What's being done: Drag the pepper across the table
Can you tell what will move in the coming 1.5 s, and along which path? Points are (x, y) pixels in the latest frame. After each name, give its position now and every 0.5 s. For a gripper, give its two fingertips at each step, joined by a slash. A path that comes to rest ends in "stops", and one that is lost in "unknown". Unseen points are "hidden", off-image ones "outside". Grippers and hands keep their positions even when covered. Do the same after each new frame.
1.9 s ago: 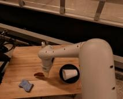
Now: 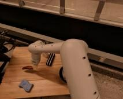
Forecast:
dried red pepper: (28, 68) (27, 69) (18, 72) (12, 76)
robot gripper: (35, 70)/(35, 68) (33, 70)/(33, 69) (25, 72)/(25, 71) (20, 75)/(19, 73)

